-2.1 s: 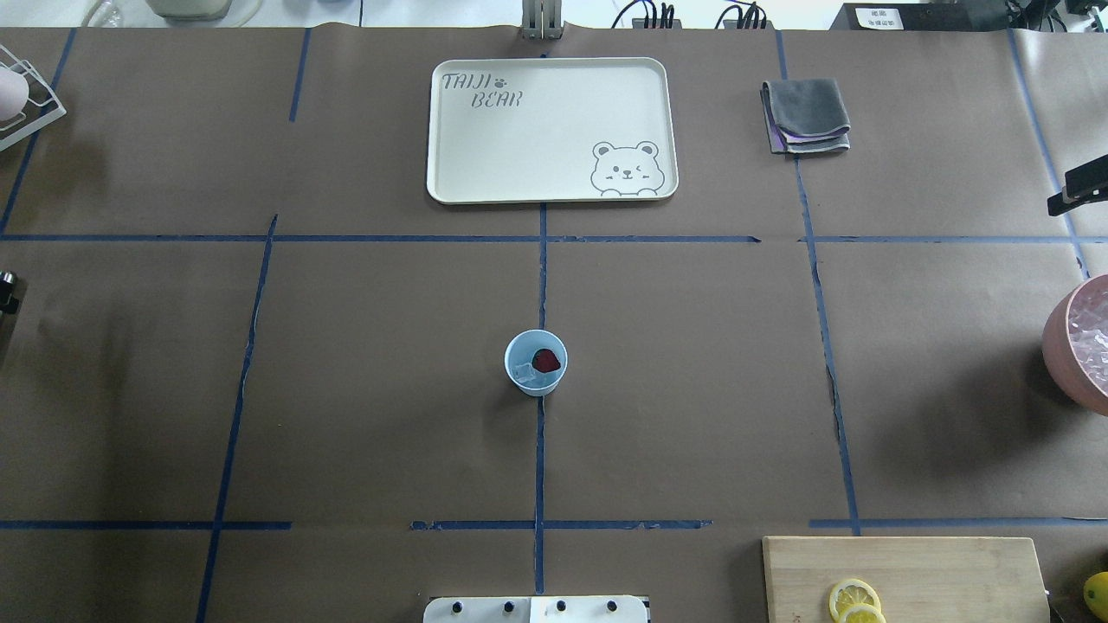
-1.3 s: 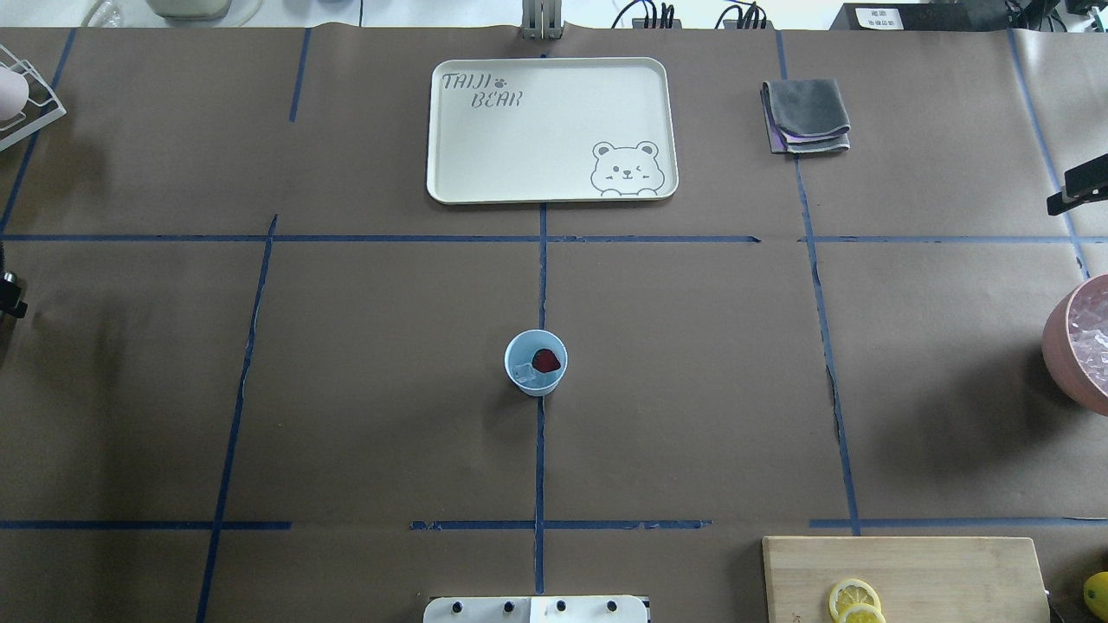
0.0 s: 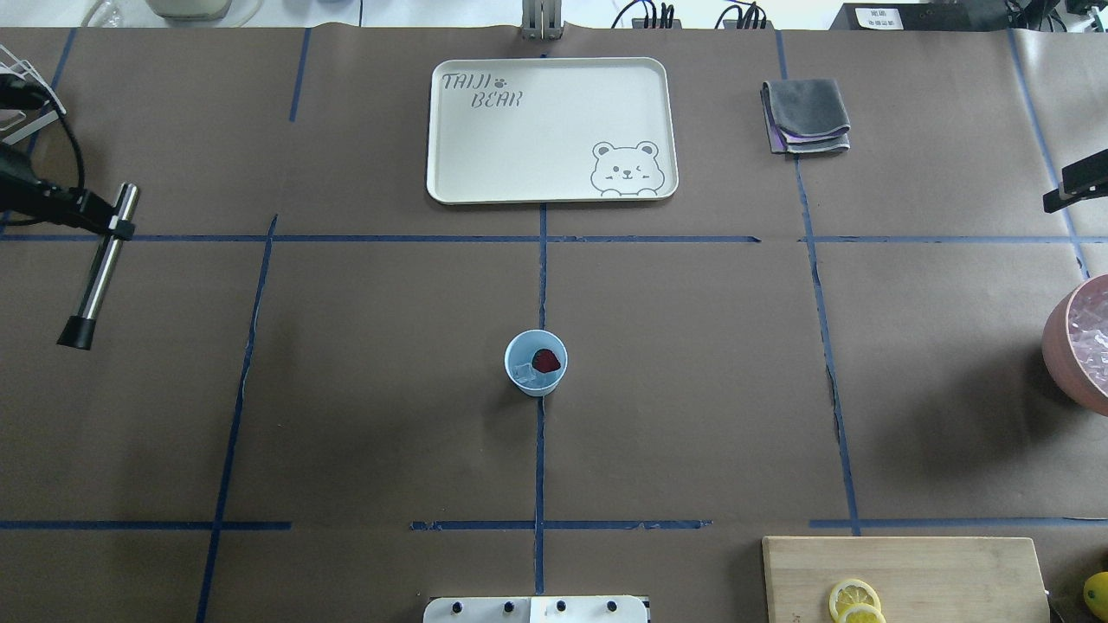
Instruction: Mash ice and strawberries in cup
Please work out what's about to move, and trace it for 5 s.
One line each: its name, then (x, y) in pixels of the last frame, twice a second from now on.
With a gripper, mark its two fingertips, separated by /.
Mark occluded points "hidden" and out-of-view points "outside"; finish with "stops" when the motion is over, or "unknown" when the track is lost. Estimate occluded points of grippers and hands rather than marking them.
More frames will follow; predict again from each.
steel muddler with black tip: (100, 267) (190, 245) (450, 238) (488, 258) (526, 278) (557, 299) (559, 318) (558, 326) (559, 328) (561, 314) (564, 288)
robot's left gripper: (116, 232)/(131, 234) (313, 205)/(326, 214) (465, 197)/(480, 213) (531, 226)/(550, 244) (552, 236)/(570, 253) (561, 262)/(578, 280) (566, 289)/(583, 307) (562, 298)/(578, 315) (560, 303)/(576, 320) (574, 293)/(591, 312) (575, 249)/(593, 268)

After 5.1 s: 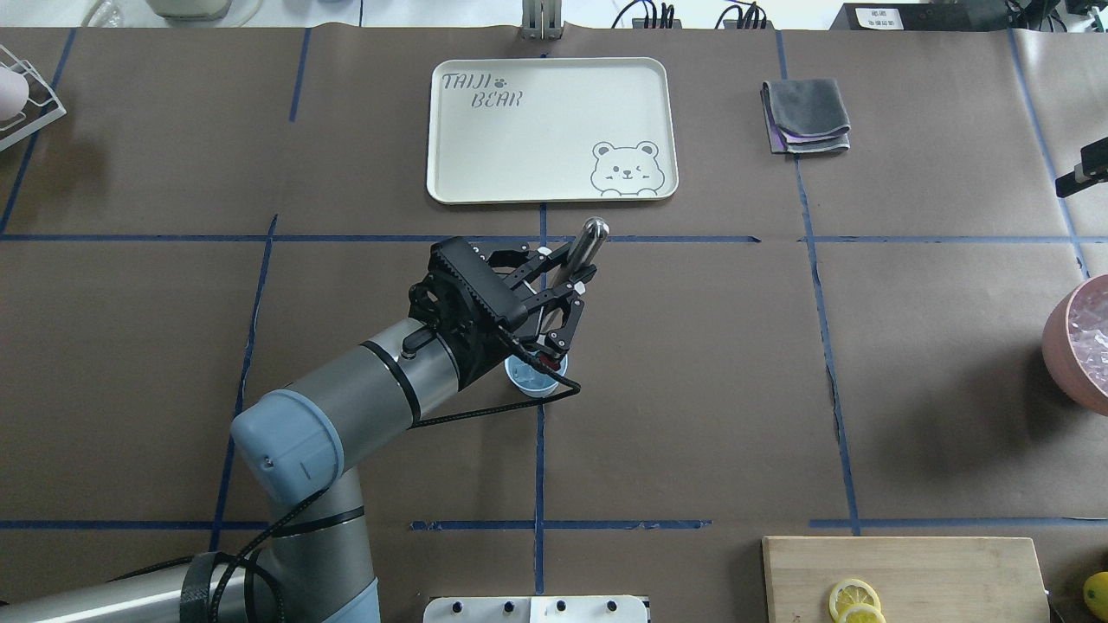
steel muddler with black tip: (564, 284) (484, 229) (365, 221) (157, 218) (38, 265) hidden hidden hidden hidden (3, 305) (3, 305)
robot's left gripper: (570, 242)/(588, 261) (498, 194)/(516, 211) (358, 177)/(375, 192) (173, 175)/(192, 188) (39, 225)/(61, 232) outside/(11, 280) outside outside outside/(3, 304) outside/(13, 311) outside/(14, 312)

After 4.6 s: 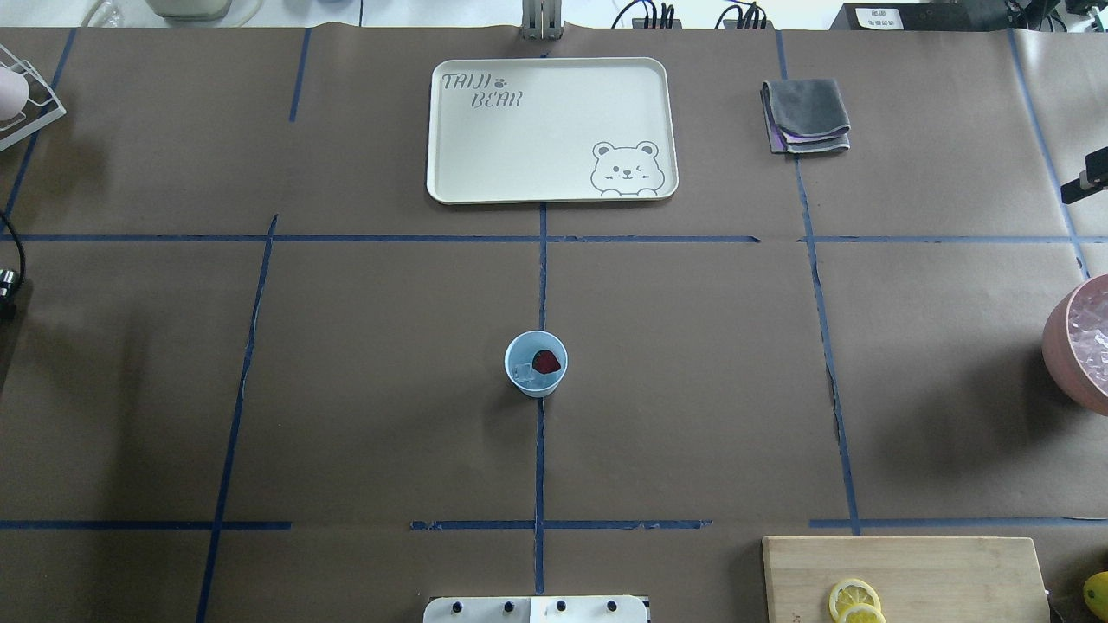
robot's left gripper: outside/(14, 312) outside/(21, 313) outside/(36, 308) outside/(27, 286) outside outside outside outside outside outside outside
robot's right gripper: (1065, 198)/outside (1065, 198)/outside (1065, 195)/outside outside outside outside outside stops

